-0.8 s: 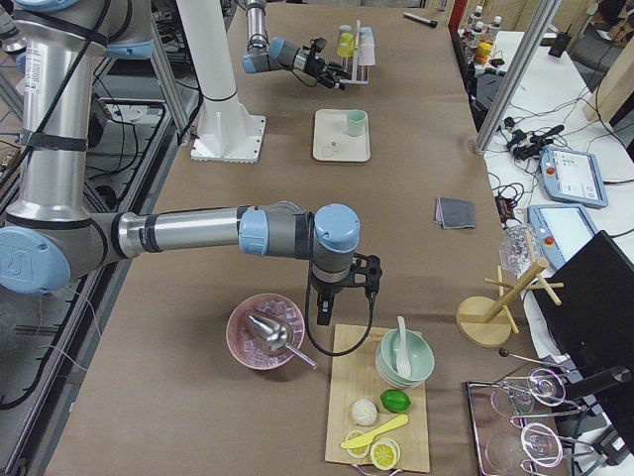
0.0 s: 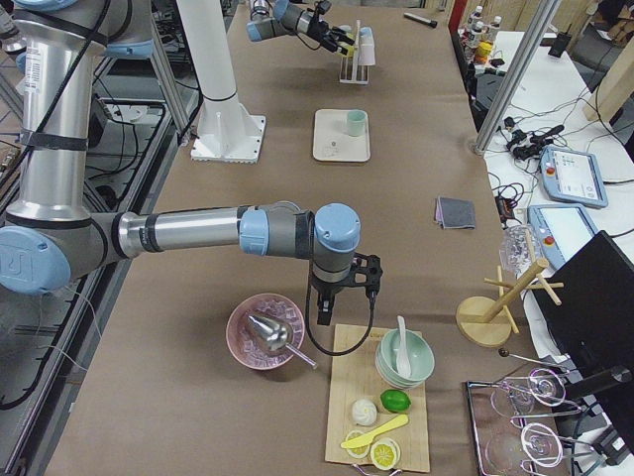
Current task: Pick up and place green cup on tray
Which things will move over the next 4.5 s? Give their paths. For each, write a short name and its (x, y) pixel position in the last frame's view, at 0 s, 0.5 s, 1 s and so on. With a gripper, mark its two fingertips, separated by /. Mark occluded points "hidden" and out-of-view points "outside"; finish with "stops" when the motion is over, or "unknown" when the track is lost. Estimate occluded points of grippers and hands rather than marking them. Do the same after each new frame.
robot's left gripper: (360, 36)/(355, 44) (372, 14)/(368, 22) (369, 10)/(367, 16) outside/(370, 5) outside outside outside/(376, 3) outside/(376, 2) outside/(374, 2) outside/(372, 3)

